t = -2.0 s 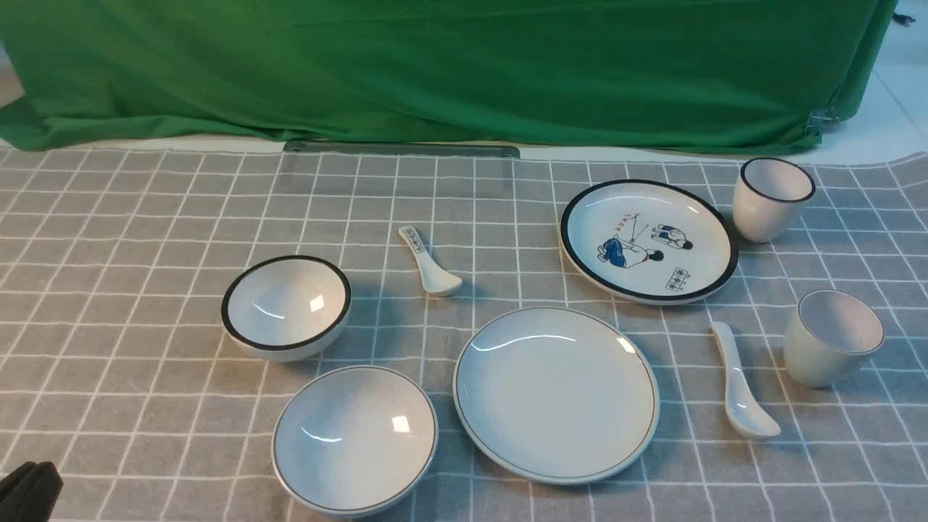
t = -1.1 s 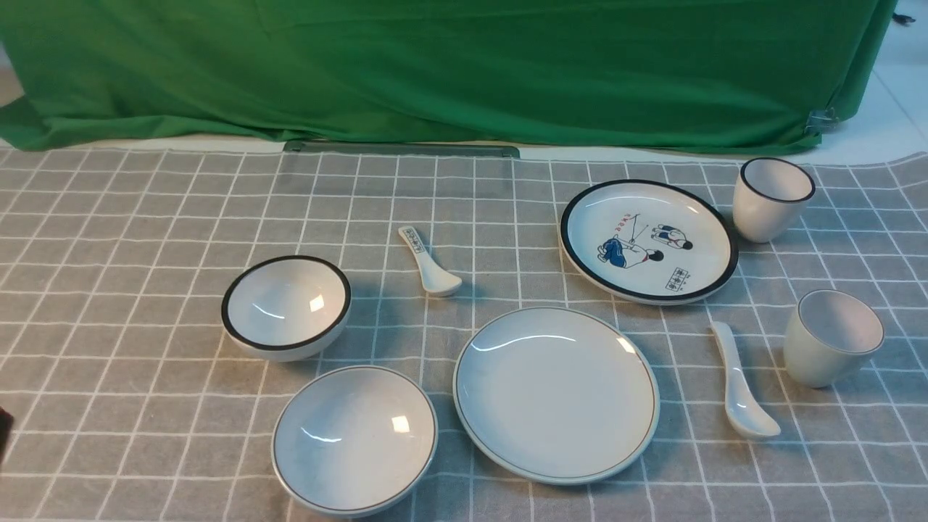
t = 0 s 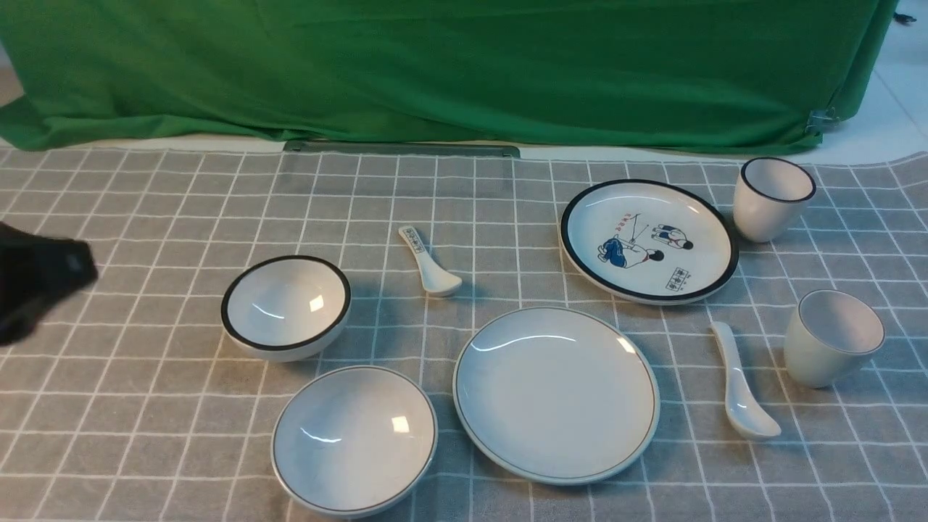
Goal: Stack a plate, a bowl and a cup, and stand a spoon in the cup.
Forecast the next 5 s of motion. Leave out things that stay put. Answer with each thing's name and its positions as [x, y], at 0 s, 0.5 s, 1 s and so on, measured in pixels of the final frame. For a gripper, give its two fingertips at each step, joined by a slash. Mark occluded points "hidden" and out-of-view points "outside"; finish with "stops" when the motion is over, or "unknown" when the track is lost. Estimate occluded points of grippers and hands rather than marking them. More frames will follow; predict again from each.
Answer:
white bowl with thin rim: [354, 441] [354, 441] [354, 441] [389, 377] [520, 361] [561, 378] stops
white cup with thin rim: [832, 338] [832, 338] [832, 338] [832, 338] [832, 338] [832, 338] [832, 338] [816, 328] [768, 299] [719, 270] [641, 312]
robot's left gripper: [85, 276]/[87, 276] [252, 429]/[252, 429] [264, 408]/[306, 413] [298, 423]/[302, 423] [461, 332]/[464, 333] [504, 370]/[507, 370] [496, 365]/[513, 367] [463, 239]/[473, 242] [349, 325]/[349, 325] [347, 312]/[348, 312] [346, 313]/[347, 313]
robot's right gripper: outside outside outside outside outside outside outside [884, 316]/outside [851, 337]/[869, 340] [748, 260]/[757, 259] [587, 324]/[594, 321]

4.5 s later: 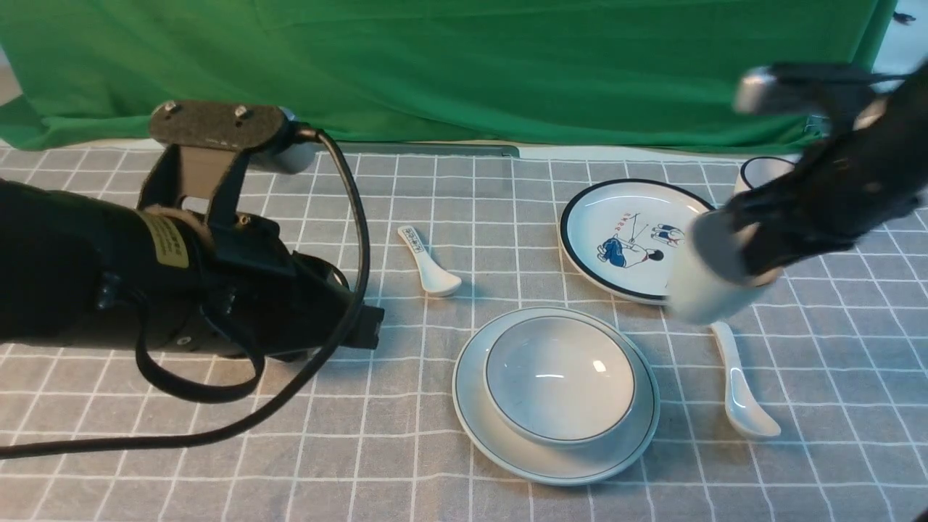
white cup with thin rim: [719, 270] [641, 312] [563, 355] stops
plain white spoon: [741, 384] [741, 384] [741, 384] [741, 384] [741, 384] [697, 345] [589, 246] [552, 268] [551, 318] stops
robot's left gripper: [347, 312]/[348, 312] [346, 313]/[347, 313] [345, 315]/[346, 316] [345, 315]/[346, 316] [345, 315]/[346, 316] [345, 315]/[346, 316] [335, 311]/[337, 312] [331, 309]/[332, 309] [332, 306]/[333, 306] [296, 291]/[297, 292] [86, 273]/[87, 273]
robot's right gripper: [748, 260]/[757, 259] [587, 324]/[594, 321] [565, 340]/[589, 332] [733, 229]/[763, 219] [715, 333]/[767, 323] [705, 344]/[723, 342] [572, 132]/[593, 127] [535, 209]/[555, 201] [521, 249]/[551, 235] [621, 211]/[639, 201] outside

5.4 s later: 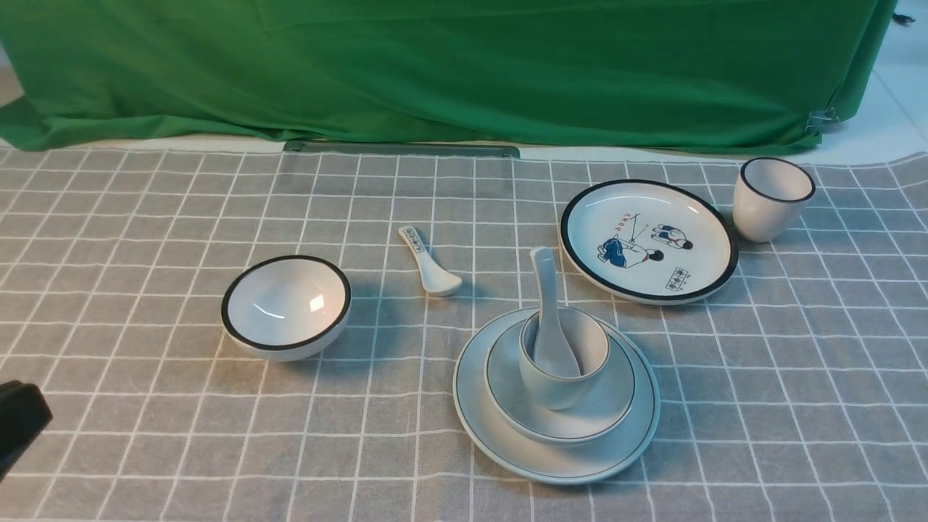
robot's left gripper: [20, 402]/[22, 403] [11, 391]/[13, 392] [26, 418]/[28, 418] [33, 473]/[35, 473] stops

